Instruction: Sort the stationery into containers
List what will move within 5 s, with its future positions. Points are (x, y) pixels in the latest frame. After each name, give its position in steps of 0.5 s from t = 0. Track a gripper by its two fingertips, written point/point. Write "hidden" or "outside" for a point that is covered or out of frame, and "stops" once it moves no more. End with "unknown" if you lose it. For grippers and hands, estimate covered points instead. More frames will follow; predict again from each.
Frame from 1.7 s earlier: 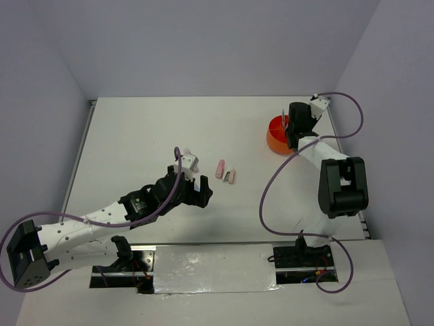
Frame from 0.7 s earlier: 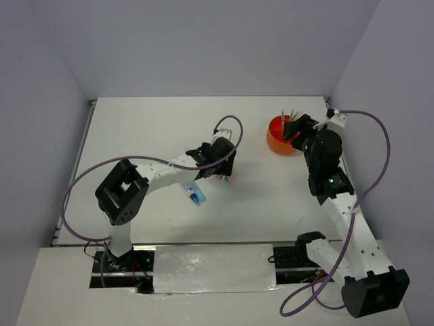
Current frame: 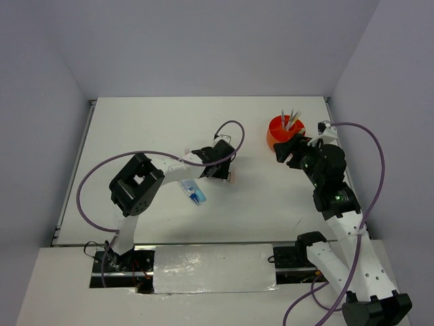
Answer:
robot's left gripper: (210, 171)/(223, 174) (215, 172)/(220, 174) (206, 175)/(211, 177) (207, 175)/(212, 177) (196, 172)/(215, 180) (180, 181)/(201, 185) (179, 186)/(201, 191) (182, 187)/(203, 191) (187, 184)/(208, 188) (217, 174)/(237, 180) (220, 177)/(237, 183)
robot's right gripper: (275, 144)/(290, 147) (267, 146)/(281, 148) (224, 161)/(239, 163) (207, 166)/(213, 167) (219, 152)/(221, 152) (303, 122)/(305, 124) (308, 120)/(310, 122) (302, 119)/(308, 123) (294, 114)/(307, 123) (275, 129)/(295, 135) (270, 140)/(290, 144)

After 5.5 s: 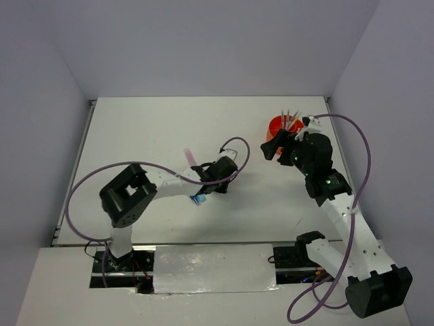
small pink and white stapler: hidden (219, 179) hidden hidden (288, 99) (305, 91) (306, 100) (300, 107) (300, 108) (299, 111) (298, 113)
robot's left gripper: (218, 183)/(224, 186) (214, 179)/(220, 182) (217, 177)/(222, 181) (203, 176)/(221, 186) (184, 192)/(203, 201) (184, 204)/(201, 215) (189, 205)/(204, 217) stops
robot's right gripper: (262, 145)/(281, 149) (230, 161)/(245, 163) (214, 173)/(219, 173) (238, 144)/(243, 142) (289, 93)/(295, 91) (301, 92)/(308, 90) (300, 104)/(306, 103) (296, 105)/(301, 104) (296, 108)/(300, 107) (294, 113)/(298, 112) (291, 114)/(299, 113)

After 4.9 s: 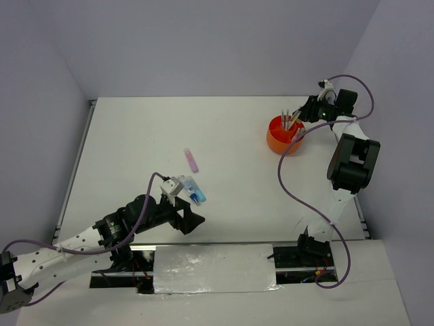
pink-purple highlighter: (191, 160) (191, 160) (191, 160) hidden (191, 160) (191, 160) (191, 160) (191, 160) (196, 157) (215, 160) (220, 161)
robot's left gripper: (190, 204)/(204, 218) (190, 203)/(204, 217) (177, 197)/(197, 204) (172, 178)/(196, 177) (183, 162)/(204, 159) (179, 158)/(197, 155) (181, 157)/(195, 154) (186, 156)/(192, 155) (192, 152)/(197, 150) (211, 152)/(215, 149) (215, 154)/(219, 150)
robot's right gripper: (293, 114)/(297, 113) (289, 114)/(301, 112) (306, 96)/(323, 101) (282, 107)/(302, 115) (270, 129)/(295, 133) (250, 151)/(272, 147) (238, 171)/(256, 165) (234, 175)/(251, 169) (226, 179)/(241, 174) (220, 170)/(233, 168) (218, 172)/(222, 172)

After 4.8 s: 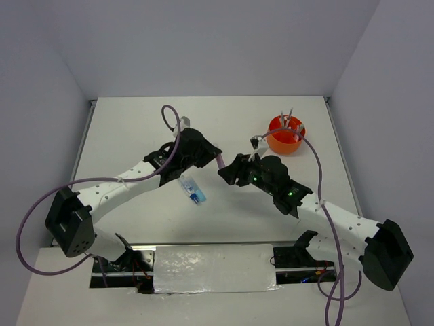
pink-purple highlighter: (220, 161) (219, 161) (220, 161) (219, 164) (225, 154) hidden hidden hidden hidden (273, 130) (273, 130)
robot's left gripper: (215, 154)/(219, 151) (214, 154)/(217, 150) (215, 154)/(219, 150) (207, 168)/(218, 158) (192, 159)/(209, 145) (164, 163)/(185, 154) (159, 173)/(181, 168) (161, 175)/(182, 171) (161, 176)/(183, 172) (162, 177)/(184, 173) (170, 174)/(192, 171)
robot's right gripper: (218, 171)/(228, 170) (218, 171)/(221, 171) (221, 171)/(224, 170) (221, 169)/(225, 168) (224, 160)/(229, 159) (266, 128)/(271, 128) (271, 122)/(275, 122) (273, 126)/(277, 125) (270, 128)/(280, 128) (252, 127)/(270, 125) (226, 184)/(239, 178)

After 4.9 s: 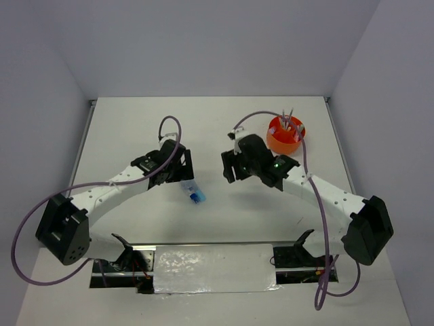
clear bottle with blue cap: (189, 190) (189, 190) (189, 190) hidden hidden (185, 195) (197, 202) (204, 205) (205, 203) (205, 200) (200, 197)
robot's left gripper: (168, 177)/(190, 174) (166, 176)/(187, 170) (158, 177)/(180, 169) (144, 182)/(166, 172) (141, 190)/(161, 178) (162, 186)/(181, 177) (192, 189)/(201, 194) (198, 199)/(200, 208) (200, 203)/(201, 206) (196, 194)/(197, 198) (194, 193)/(192, 199)
robot's right gripper: (225, 174)/(239, 167) (204, 195)/(214, 189) (187, 194)/(195, 188) (183, 194)/(190, 188) (181, 198)/(187, 193) (186, 201)/(190, 194) (204, 213)/(206, 203) (212, 215)/(213, 205) (211, 216)/(212, 206) (211, 203)/(222, 180) (217, 192)/(222, 179)

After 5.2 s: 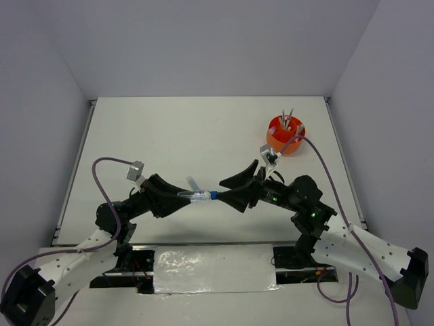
clear bottle with blue cap: (198, 196) (201, 189) (220, 166) (276, 143) (291, 139) (288, 138) hidden hidden hidden (281, 134) (281, 134)
robot's left gripper: (192, 193)/(190, 199) (191, 191)/(189, 197) (180, 170)/(189, 173) (136, 184)/(158, 177) (138, 185)/(160, 180) (140, 185)/(162, 180) (146, 190)/(168, 186) (160, 193)/(181, 186) (178, 183)/(198, 175) (188, 186)/(194, 184) (185, 192)/(190, 190)
robot's right gripper: (216, 194)/(219, 182) (209, 191)/(210, 189) (219, 172)/(222, 170) (285, 138)/(290, 139) (294, 133)/(299, 134) (289, 134)/(294, 135) (281, 132)/(299, 135) (259, 138)/(278, 138) (248, 163)/(265, 161) (219, 190)/(233, 184) (202, 202)/(216, 197)

